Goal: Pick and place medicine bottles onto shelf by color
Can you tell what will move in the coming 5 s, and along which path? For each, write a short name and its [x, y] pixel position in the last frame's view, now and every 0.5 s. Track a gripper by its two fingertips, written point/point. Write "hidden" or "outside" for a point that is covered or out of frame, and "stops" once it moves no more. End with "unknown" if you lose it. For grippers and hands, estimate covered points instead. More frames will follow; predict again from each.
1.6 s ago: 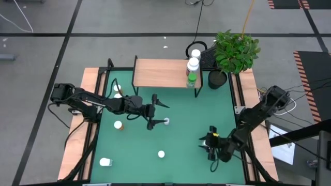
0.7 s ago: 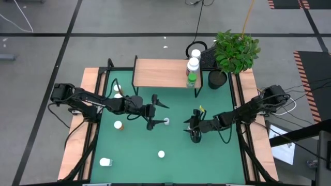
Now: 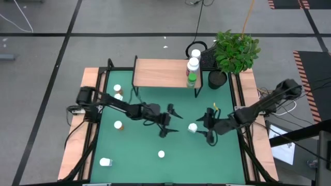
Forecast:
white square medicine bottle: [192, 128] [192, 128] [192, 128] [192, 128] [191, 126] [188, 122] [182, 104] [178, 78] [177, 66] [175, 64] [175, 64]
robot's left gripper: [184, 120]/[180, 132] [197, 123]/[193, 134] [196, 124]/[193, 135] [195, 124]/[194, 130] [194, 120]/[193, 126] [191, 116]/[189, 123] [185, 103]/[185, 110] [177, 67]/[179, 74] [175, 58]/[177, 63] stops
robot's right gripper: [196, 131]/[196, 121] [202, 134]/[202, 124] [201, 135]/[201, 124] [201, 134]/[201, 124] [200, 133]/[201, 123] [200, 132]/[201, 122] [200, 132]/[201, 122] [199, 130]/[201, 120] stops

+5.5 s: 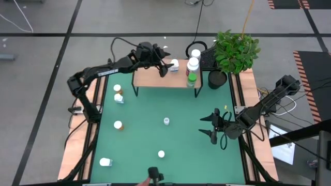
white square medicine bottle: [119, 99] [119, 99] hidden hidden [119, 99] [119, 99] hidden [144, 95] [164, 79] [170, 73] [172, 71]
robot's left gripper: [170, 54]/[174, 64] [138, 77]/[142, 86] [123, 93]/[126, 100] [114, 91]/[122, 97] [114, 93]/[121, 98] [117, 95]/[121, 99] [118, 98]/[123, 102] [134, 92]/[138, 96] [161, 73]/[165, 78] [168, 66]/[172, 71] [166, 68]/[170, 72]
robot's right gripper: [199, 129]/[201, 120] [199, 128]/[200, 119] [196, 126]/[197, 117] [195, 125]/[196, 116] [195, 125]/[196, 116] [195, 125]/[196, 116] [195, 125]/[196, 115] [195, 125]/[196, 115] [195, 122]/[196, 113] stops

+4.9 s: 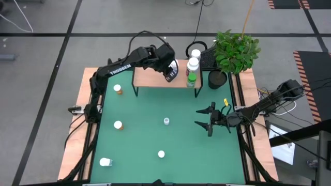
robot's left gripper: [167, 66]/[171, 71] [168, 67]/[172, 72] [168, 66]/[174, 73] [165, 71]/[171, 79] [163, 65]/[169, 72] [160, 61]/[167, 68] [165, 70]/[170, 78] [164, 67]/[171, 74] [158, 66]/[164, 74] [129, 85]/[136, 93] [118, 126]/[120, 136]

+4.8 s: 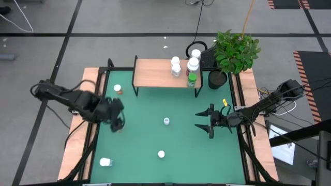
white bottle with blue label: [106, 162] [106, 162] [106, 162] [106, 162] [106, 162] hidden hidden hidden [165, 85] [172, 79] [173, 79]
robot's left gripper: [121, 113]/[124, 122] [109, 142]/[110, 153] [102, 154]/[104, 164] [104, 157]/[104, 168] [104, 156]/[105, 167] [107, 158]/[108, 164] [121, 151]/[122, 158] [147, 115]/[149, 121] [161, 75]/[164, 79] [169, 74]/[171, 80] [171, 74]/[172, 80]
robot's right gripper: [195, 124]/[195, 115] [198, 133]/[195, 123] [198, 136]/[195, 125] [196, 137]/[193, 126] [196, 137]/[193, 126] [197, 136]/[193, 126] [197, 136]/[193, 126] [195, 132]/[193, 122] stops

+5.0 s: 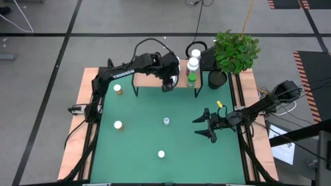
robot's left gripper: [171, 74]/[172, 80] [172, 72]/[173, 81] [171, 68]/[173, 77] [164, 68]/[168, 77] [156, 70]/[160, 77] [163, 70]/[167, 76] [159, 73]/[163, 80] [144, 82]/[149, 89] [117, 85]/[124, 89] [114, 86]/[121, 88] [114, 83]/[124, 87]
robot's right gripper: [194, 131]/[192, 122] [195, 133]/[193, 123] [196, 133]/[193, 123] [195, 133]/[193, 124] [195, 132]/[193, 123] [195, 132]/[193, 123] [195, 134]/[193, 124] [198, 138]/[195, 128] stops

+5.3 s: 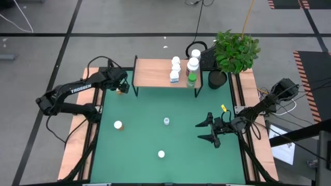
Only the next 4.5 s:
amber bottle with white cap: [118, 89] [118, 88] [118, 87] hidden hidden [151, 65] [160, 63] [159, 63] hidden hidden
robot's left gripper: [112, 84]/[123, 87] [114, 87]/[121, 89] [114, 88]/[120, 90] [118, 79]/[124, 82] [129, 64]/[136, 67] [150, 57]/[156, 60] [158, 56]/[164, 60] stops

